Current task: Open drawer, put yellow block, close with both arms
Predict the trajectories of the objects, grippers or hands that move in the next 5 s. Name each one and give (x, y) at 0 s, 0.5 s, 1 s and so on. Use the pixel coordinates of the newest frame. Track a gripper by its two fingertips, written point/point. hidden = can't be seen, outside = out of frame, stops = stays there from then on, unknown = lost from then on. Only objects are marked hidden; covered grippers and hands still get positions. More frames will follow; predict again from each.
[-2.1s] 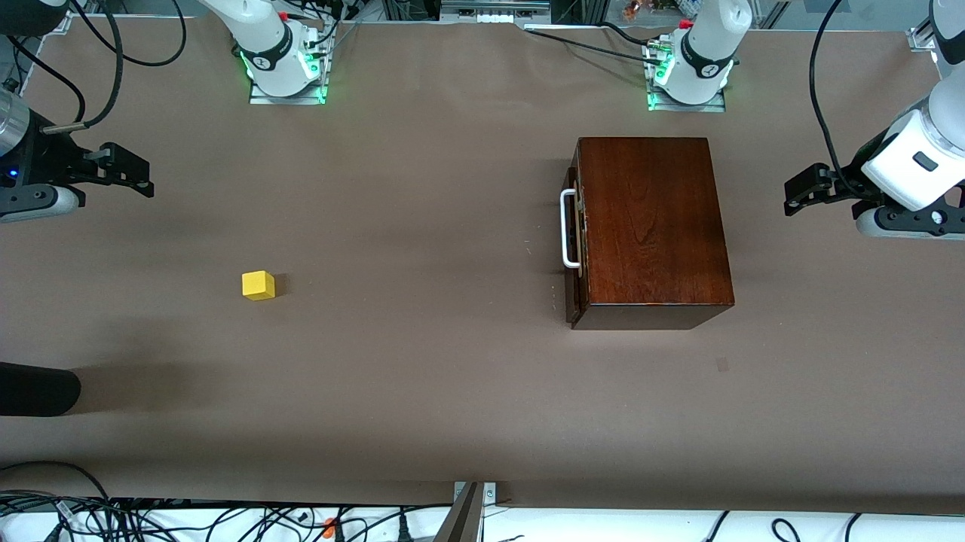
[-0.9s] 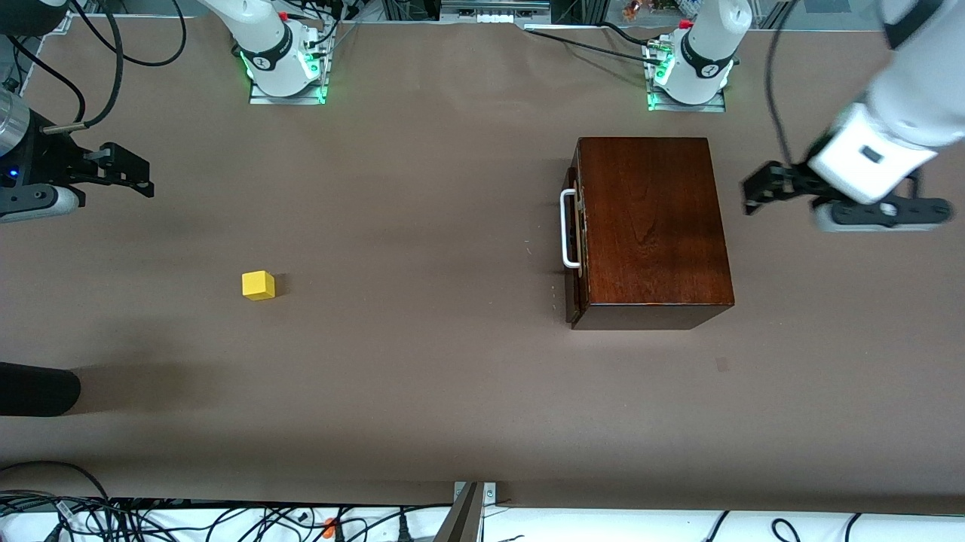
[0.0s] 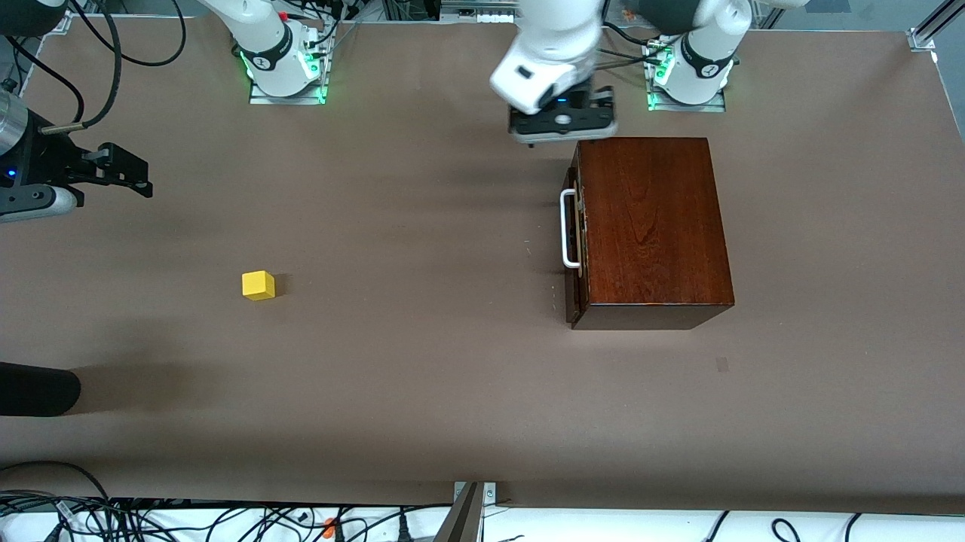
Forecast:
wooden drawer with white handle: (641, 233) (641, 233) (641, 233) (641, 233) (641, 233) (641, 233) (641, 233) (636, 233) (615, 233) (603, 233) (587, 233)
robot's left gripper: (534, 143)/(589, 139) (512, 173)/(562, 167) (519, 198)/(565, 193) (525, 210)/(568, 209) (530, 222)/(571, 221) (530, 227)/(571, 226) (528, 229)/(568, 229) (522, 232)/(563, 231) (500, 233)/(540, 231) (488, 234)/(528, 230) (463, 234)/(503, 231)
robot's right gripper: (85, 200)/(148, 192) (85, 200)/(148, 192) (84, 200)/(148, 192) (84, 200)/(148, 192) (84, 200)/(147, 192) (82, 200)/(145, 192) (81, 200)/(144, 192) (81, 200)/(144, 192) (84, 221)/(146, 214) (112, 243)/(167, 236) (141, 255)/(192, 246)

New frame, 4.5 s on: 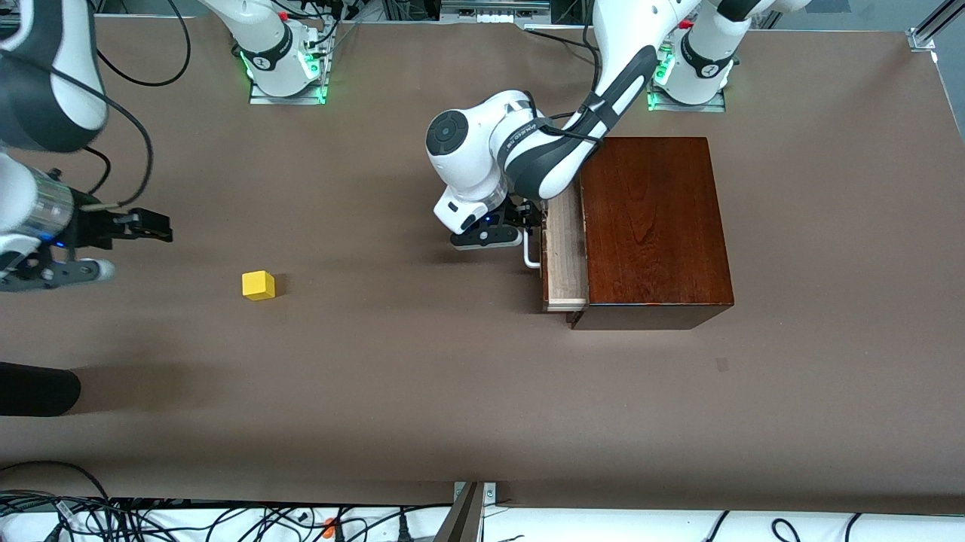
yellow block: (258, 285) (258, 285) (258, 285) (258, 285) (258, 285) (260, 286) (298, 278) (390, 253) (482, 228) (526, 207) (532, 207)
wooden drawer with white handle: (603, 233) (587, 233) (571, 233) stops
robot's left gripper: (488, 234)/(528, 230) (463, 234)/(503, 231) (452, 235)/(493, 233) (445, 237)/(487, 234) (481, 216)/(533, 211) (614, 227)/(672, 218) (710, 235)/(769, 232) (788, 214)/(850, 215) (792, 212)/(855, 216) (795, 206)/(858, 210) (793, 202)/(855, 207)
robot's right gripper: (112, 243)/(168, 236) (142, 255)/(192, 246) (189, 272)/(234, 263) (217, 288)/(258, 280) (231, 289)/(271, 282) (244, 284)/(270, 280) (262, 286)/(286, 280) (341, 273)/(364, 257) (468, 239)/(485, 218) (520, 214)/(530, 193) (524, 217)/(529, 195)

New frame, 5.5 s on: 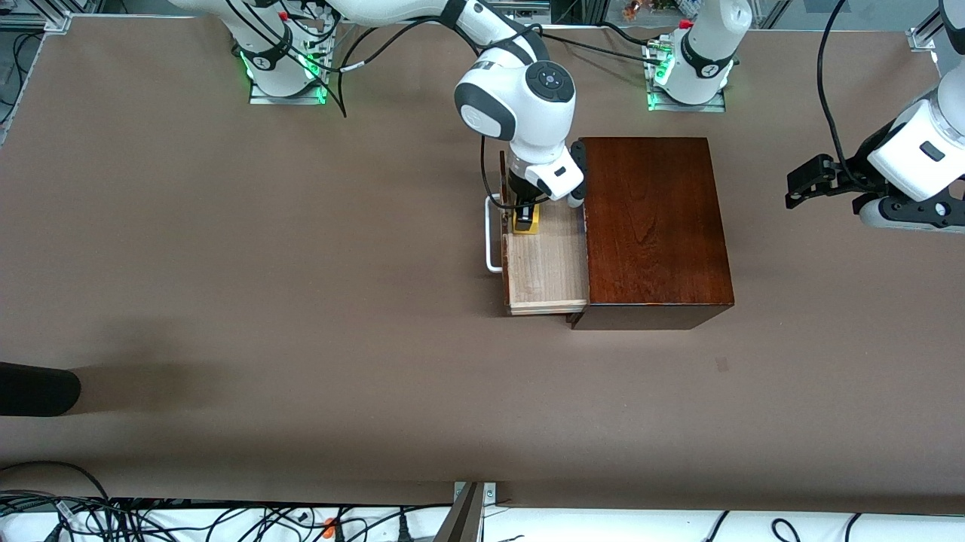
robot's left gripper: (790, 202)/(852, 207) (790, 202)/(852, 207) (789, 202)/(852, 207) (789, 202)/(852, 207) (781, 201)/(843, 207) (688, 185)/(747, 203) (550, 159)/(594, 195) (493, 165)/(507, 211) (482, 193)/(482, 237) (474, 198)/(469, 238) (489, 205)/(484, 245)
robot's right gripper: (520, 229)/(521, 208) (520, 234)/(519, 213) (522, 244)/(521, 213) (500, 230)/(506, 187) (336, 257)/(374, 212) (191, 275)/(254, 232) (87, 237)/(156, 199) (57, 195)/(122, 164) (94, 160)/(157, 143) (103, 156)/(168, 147) (93, 158)/(158, 150)

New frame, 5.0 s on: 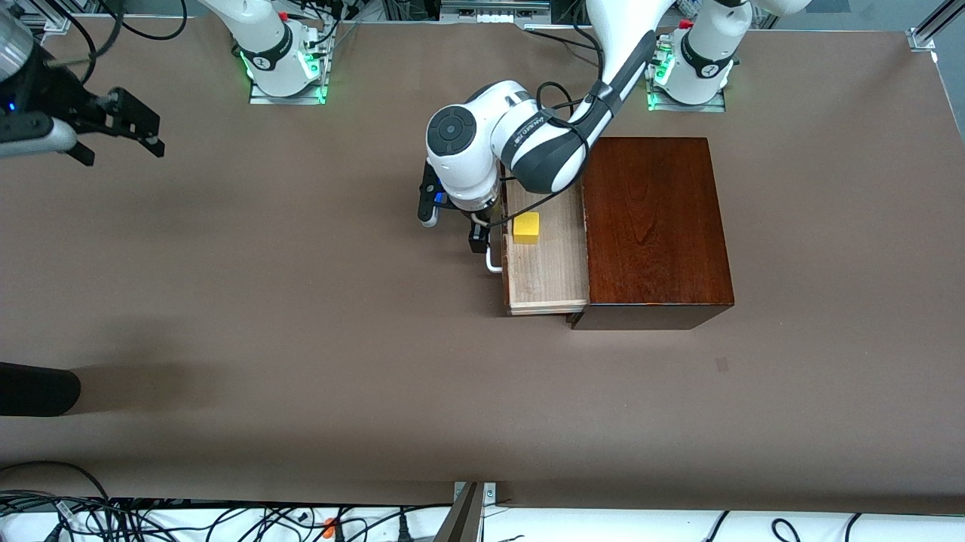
yellow block: (526, 227) (535, 227) (544, 226) (557, 226) (571, 224) hidden hidden hidden hidden hidden hidden
wooden drawer with white handle: (565, 233) (575, 233) (584, 233) (598, 233) (614, 233) (640, 233) stops
robot's left gripper: (489, 205)/(485, 245) (497, 207)/(494, 248) (511, 207)/(509, 248) (532, 213)/(532, 254) (545, 215)/(545, 258) (576, 218)/(577, 261) (576, 218)/(577, 261) (535, 218)/(556, 257) (560, 201)/(612, 222) (700, 237)/(765, 242) (797, 215)/(861, 216)
robot's right gripper: (94, 159)/(159, 151) (94, 177)/(159, 169) (85, 177)/(150, 170) (84, 177)/(150, 171) stops

